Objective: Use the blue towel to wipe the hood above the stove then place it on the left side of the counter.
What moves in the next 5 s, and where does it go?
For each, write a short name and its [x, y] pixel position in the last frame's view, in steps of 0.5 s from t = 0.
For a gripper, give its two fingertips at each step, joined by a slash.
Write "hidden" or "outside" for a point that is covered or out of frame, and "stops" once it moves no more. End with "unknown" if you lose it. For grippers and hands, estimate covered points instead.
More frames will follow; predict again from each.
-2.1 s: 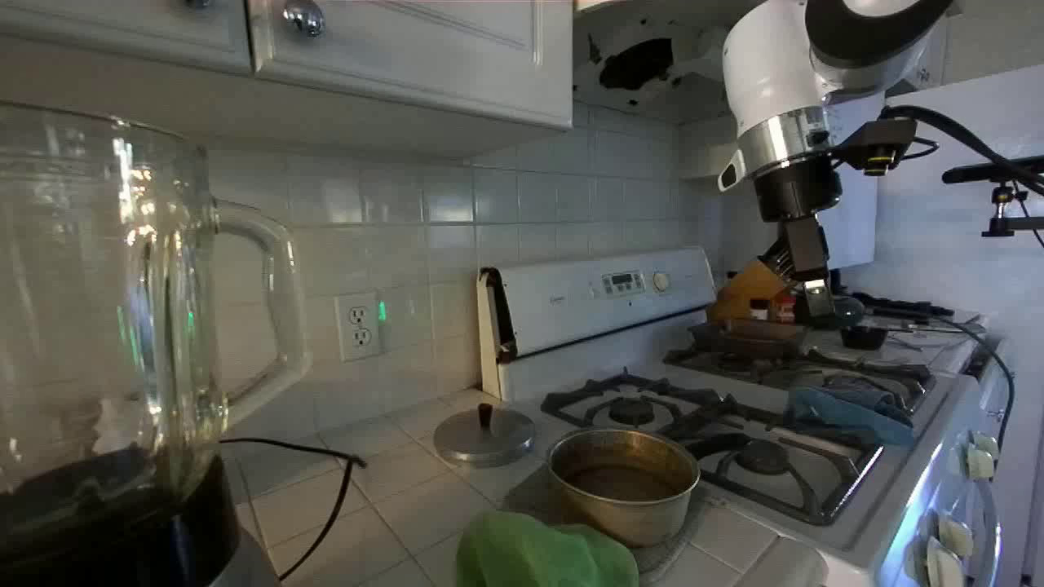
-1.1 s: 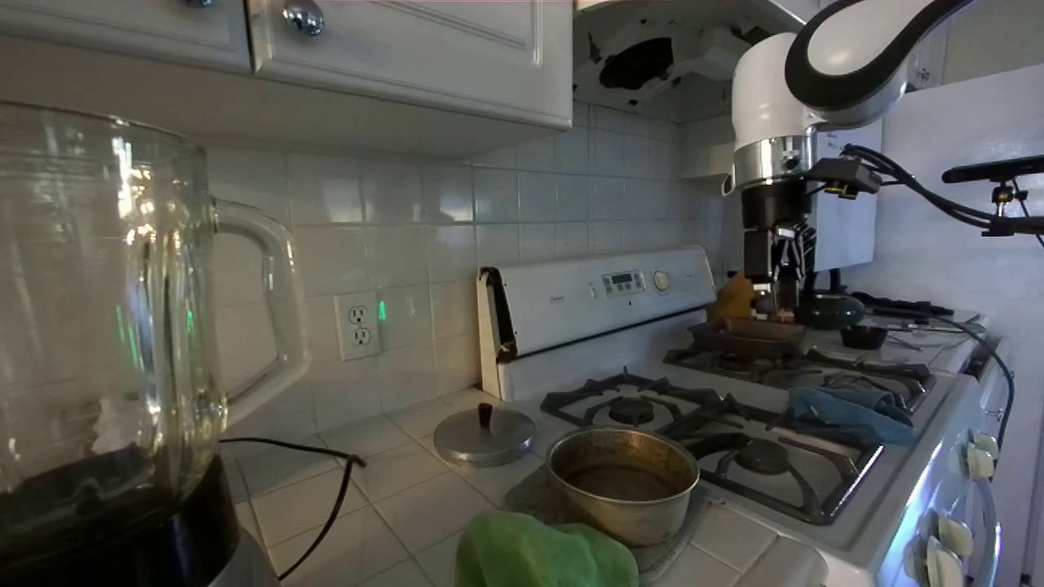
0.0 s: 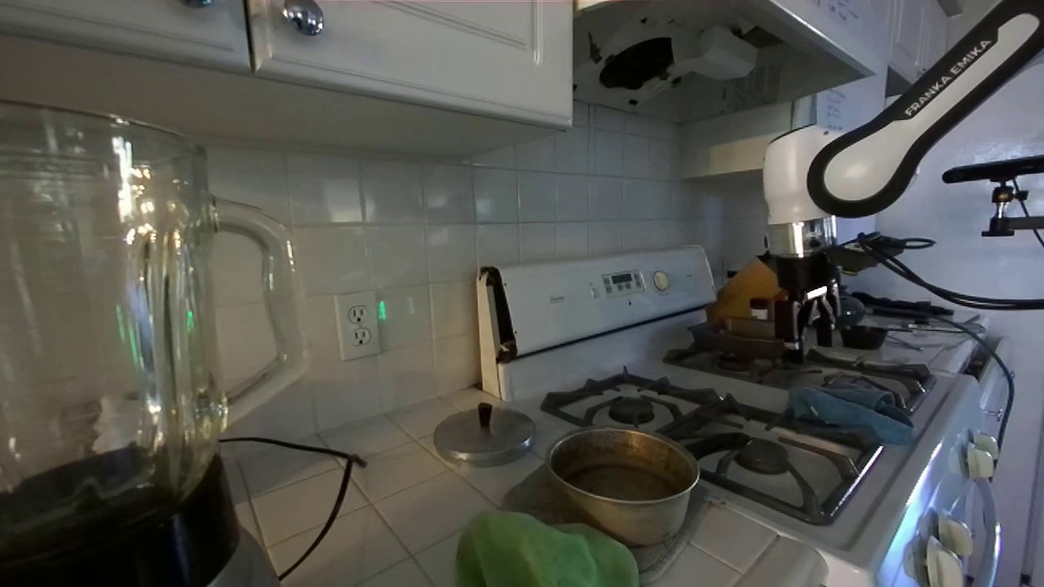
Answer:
blue towel: [848, 414] [848, 414] [849, 415] [850, 416] [841, 397] [831, 376] [834, 328] [852, 292] [846, 245] [832, 194] [822, 147]
gripper: [825, 348]/[799, 364] [843, 374]/[816, 392] [835, 387]/[810, 407] [832, 395]/[813, 412] [822, 402]/[816, 407] [805, 364]/[801, 366] [811, 310]/[807, 312] [833, 273]/[829, 275] [823, 224]/[818, 225] [807, 167]/[802, 167] [820, 119]/[814, 119]

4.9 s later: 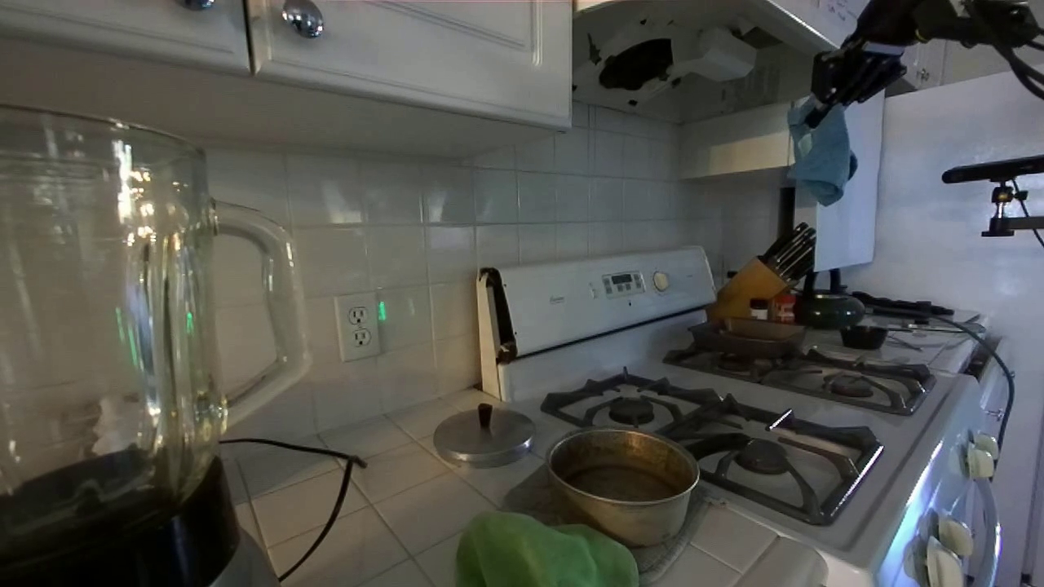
blue towel: [820, 150] [832, 123] [843, 97] [853, 70] [843, 48] [835, 29] [833, 28] [828, 30] [819, 34] [809, 31] [784, 33]
gripper: [817, 125]/[811, 125] [841, 90]/[834, 89] [863, 60]/[855, 59] [856, 39]/[849, 38] [852, 9]/[845, 7] outside outside outside outside outside outside

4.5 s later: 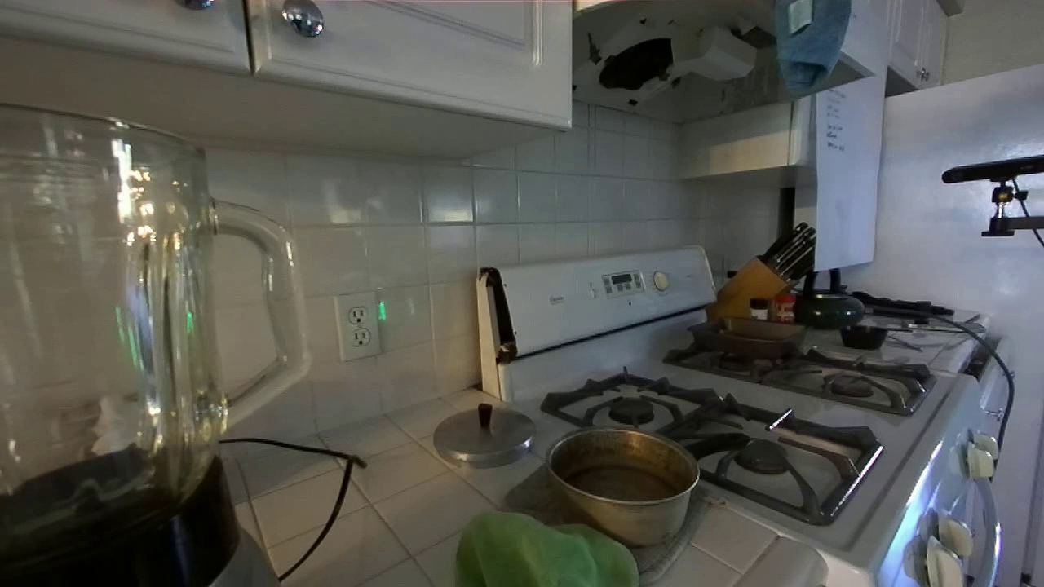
blue towel: [811, 31] [785, 33] [760, 34] [760, 29] [776, 17] [803, 6] [823, 5] stops

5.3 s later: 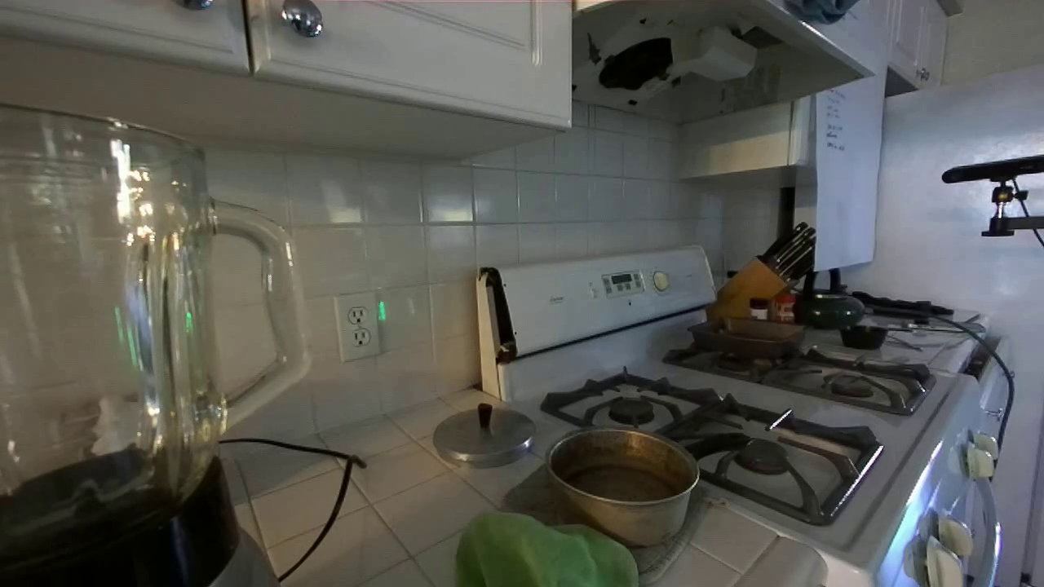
blue towel: [820, 2] [822, 2] [821, 5] [819, 10] [806, 38] [792, 67] [782, 97] [796, 123] [808, 164] [805, 213] [790, 252]
gripper: outside outside outside outside outside [781, 55]/[779, 53] [770, 63]/[767, 61] [783, 91]/[779, 90] [794, 135]/[789, 135] [786, 190]/[782, 191] [767, 226]/[763, 227]

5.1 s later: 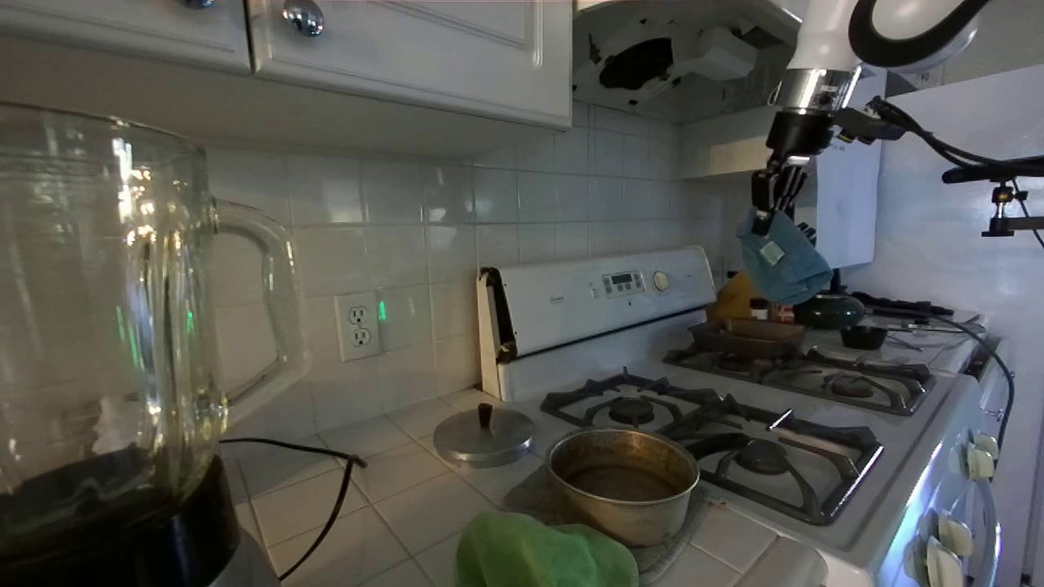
blue towel: [785, 261] [775, 291] [769, 314] [767, 326] [763, 340] [747, 368] [736, 388] stops
gripper: [764, 234]/[760, 235] [755, 263]/[751, 263] [751, 288]/[748, 288] [750, 302]/[746, 303] [753, 308]/[749, 309] [757, 308]/[751, 310] [766, 301]/[744, 307] [770, 293]/[739, 300] [773, 287]/[740, 293] [775, 305]/[742, 313] [767, 335]/[735, 343]

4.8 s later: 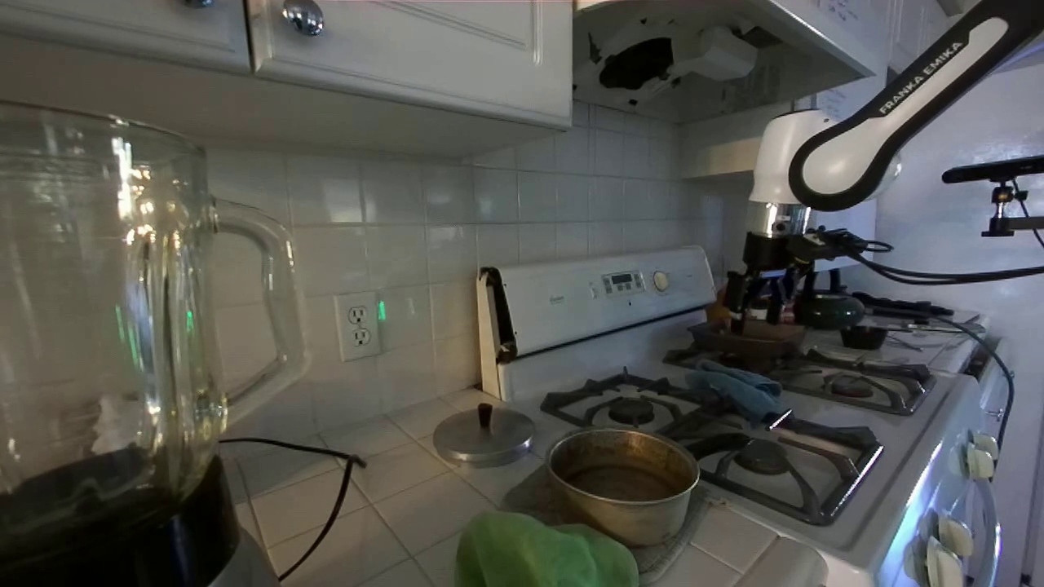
blue towel: [736, 388] [736, 388] [736, 388] [736, 389] [732, 390] [721, 385] [701, 371] [685, 362] [666, 360] [638, 371] [609, 388]
gripper: [771, 324]/[738, 333] [765, 349]/[733, 357] [763, 367]/[731, 376] [756, 378]/[724, 386] [741, 389]/[722, 395] [722, 382]/[717, 383] [704, 364]/[700, 365] [689, 349]/[686, 350] [669, 346]/[668, 348] [642, 359]/[641, 361] [612, 374]/[612, 376]

